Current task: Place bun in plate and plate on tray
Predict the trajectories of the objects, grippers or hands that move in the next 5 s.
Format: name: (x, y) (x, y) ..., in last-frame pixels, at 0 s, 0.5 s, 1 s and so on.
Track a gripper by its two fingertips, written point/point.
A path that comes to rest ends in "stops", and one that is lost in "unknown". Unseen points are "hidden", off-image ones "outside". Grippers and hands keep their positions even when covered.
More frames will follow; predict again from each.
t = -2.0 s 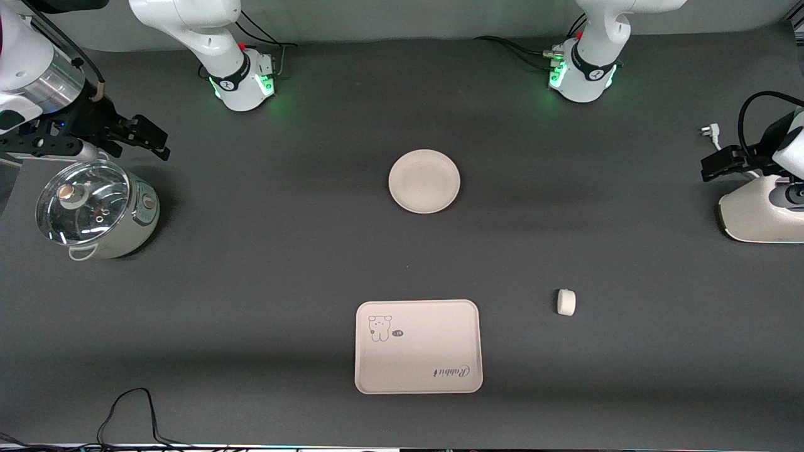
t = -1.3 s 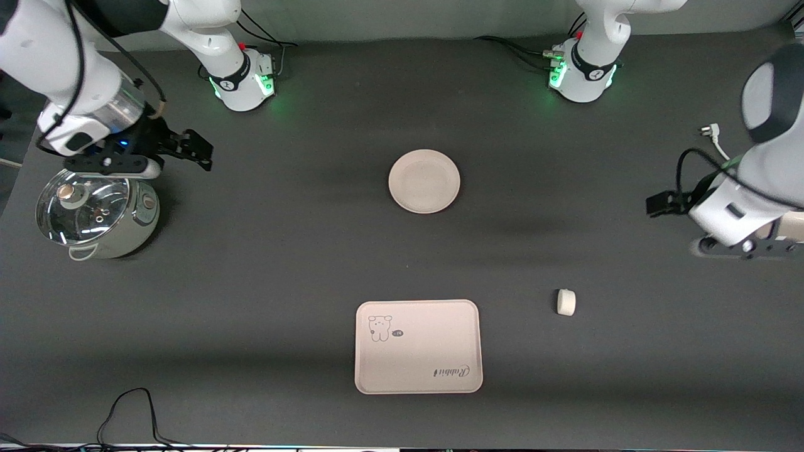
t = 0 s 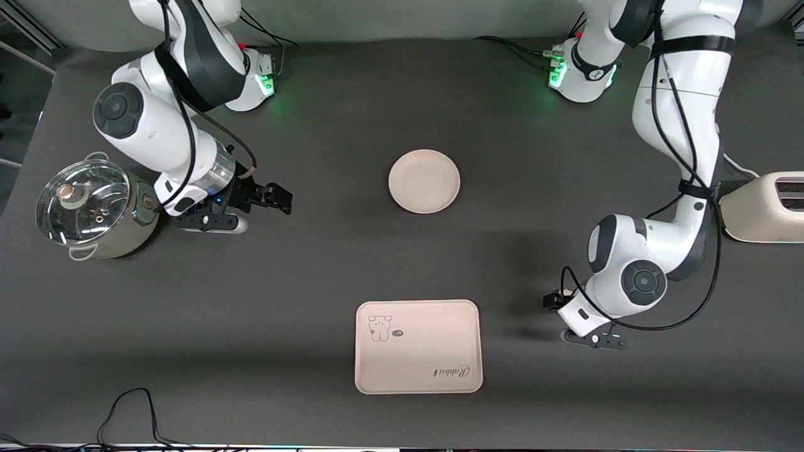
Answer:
small white bun: (567, 303) (567, 303) hidden hidden hidden hidden hidden hidden hidden hidden (421, 176)
robot's left gripper: (552, 307)/(588, 312) (550, 310)/(584, 314) (553, 307)/(579, 310) (564, 309)/(574, 310) (578, 288)/(591, 289) (513, 209)/(529, 209) (428, 198)/(441, 196) (420, 190)/(431, 189) (414, 182)/(430, 180) (418, 194)/(451, 187) (506, 225)/(547, 215)
robot's right gripper: (251, 209)/(288, 211) (275, 216)/(307, 217) (293, 219)/(318, 215) (298, 215)/(321, 209) (300, 217)/(323, 210) (313, 222)/(334, 215) (335, 218)/(356, 211) (340, 216)/(360, 211) (356, 212)/(378, 205) (359, 211)/(383, 204) (368, 205)/(393, 197)

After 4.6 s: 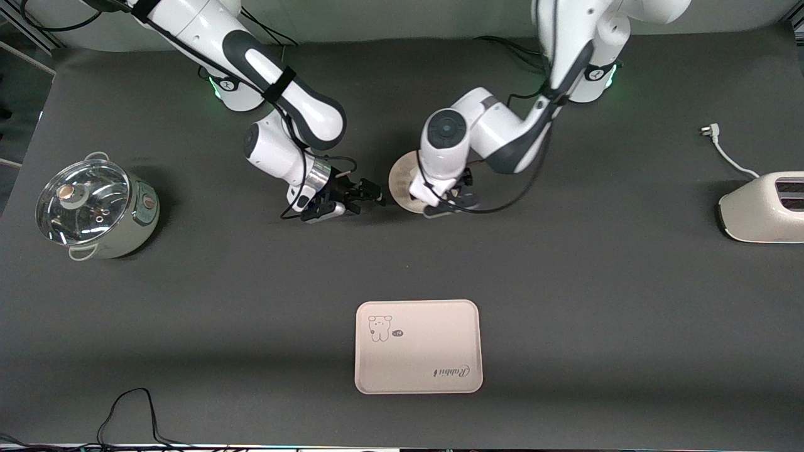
small white bun: hidden (421, 176) (421, 176) (421, 176) (421, 176) (421, 176) (421, 176) (421, 176) (421, 176) (423, 180) (428, 192)
round beige plate: (425, 181) (425, 181) (425, 181) (425, 181) (425, 181) (425, 181) (425, 181) (425, 181) (425, 181) (427, 185) (432, 198)
robot's left gripper: (424, 199)/(457, 191) (522, 228)/(563, 218) (639, 226)/(688, 219) (702, 209)/(755, 203) (693, 200)/(747, 195) stops
robot's right gripper: (360, 210)/(384, 203) (368, 205)/(394, 197) (369, 234)/(394, 223) (354, 237)/(382, 227) (363, 194)/(392, 191) (357, 190)/(388, 189) (373, 182)/(403, 182) (379, 180)/(403, 180) (389, 180)/(396, 180) (394, 183)/(396, 183) (396, 193)/(397, 193)

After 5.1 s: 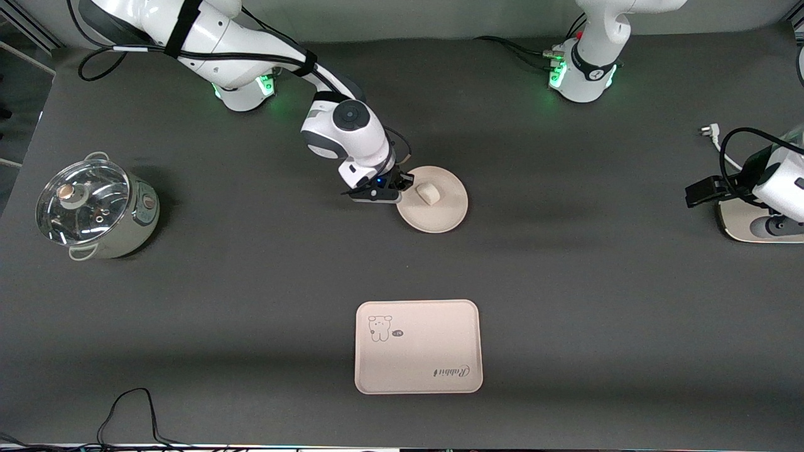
small white bun: (428, 193) (438, 211) (429, 255) (420, 295) (410, 330) (409, 337) (408, 344) stops
round beige plate: (432, 200) (442, 218) (434, 264) (424, 304) (414, 338) (414, 345) (416, 350) stops
robot's right gripper: (396, 194)/(398, 194) (405, 211)/(406, 211) (396, 252)/(398, 252) (365, 303)/(366, 303) (373, 334)/(375, 334) (374, 340)/(375, 340) (369, 344)/(378, 345) (345, 342)/(376, 342) (312, 323)/(349, 322) (214, 270)/(259, 276) (140, 199)/(186, 206)

